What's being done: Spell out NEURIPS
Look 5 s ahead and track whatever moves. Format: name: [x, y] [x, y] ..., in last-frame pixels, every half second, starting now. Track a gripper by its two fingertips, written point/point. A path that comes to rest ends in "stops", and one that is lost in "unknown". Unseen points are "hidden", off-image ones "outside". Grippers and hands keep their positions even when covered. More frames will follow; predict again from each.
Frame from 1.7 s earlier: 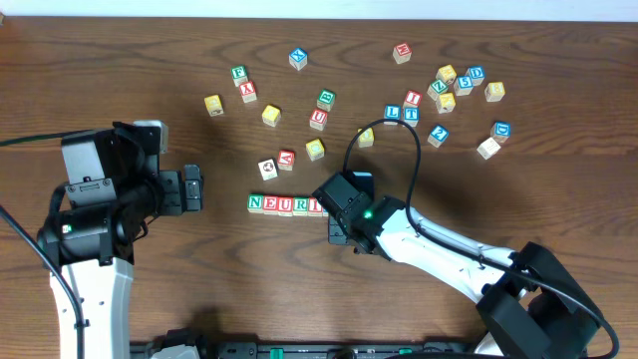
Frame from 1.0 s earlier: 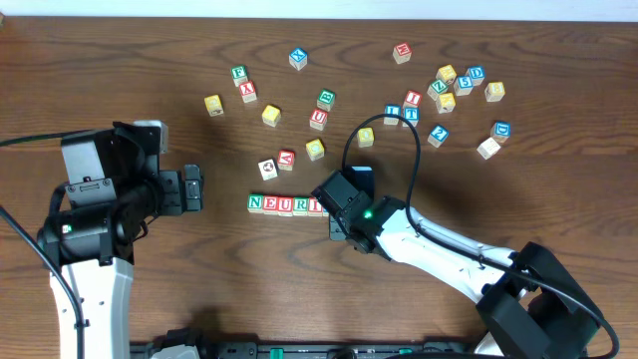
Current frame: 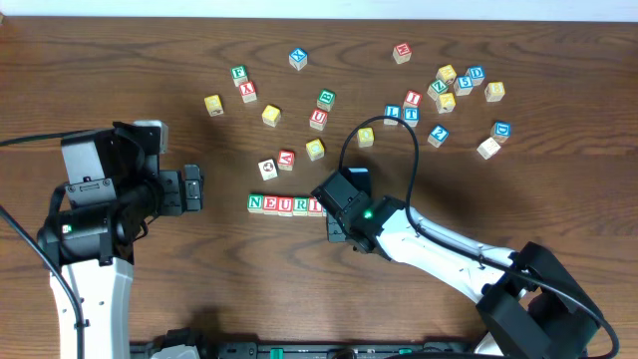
right gripper: [336, 208]/[353, 208] [337, 207]/[356, 207] [338, 206]/[359, 206] [338, 207]/[361, 207] [350, 205]/[379, 206] [387, 194]/[435, 197] [400, 195]/[466, 199] [403, 196]/[475, 200] stops

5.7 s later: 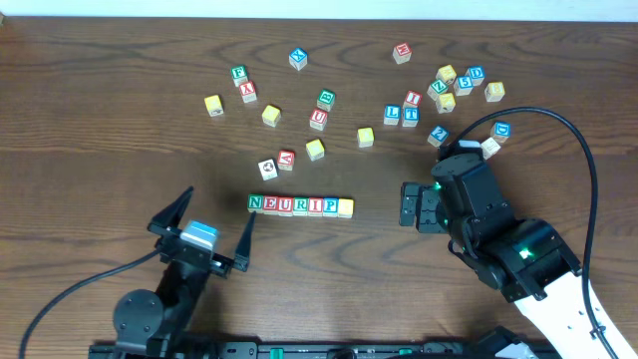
left gripper: [192, 186]/[254, 211] [204, 188]/[263, 214] [213, 195]/[267, 220] stops
right gripper: [403, 196]/[475, 200] [403, 196]/[475, 200] [403, 196]/[475, 200] [403, 197]/[475, 200] [405, 183]/[479, 182] [419, 174]/[493, 165] [440, 201]/[505, 191] [436, 206]/[496, 198] stops

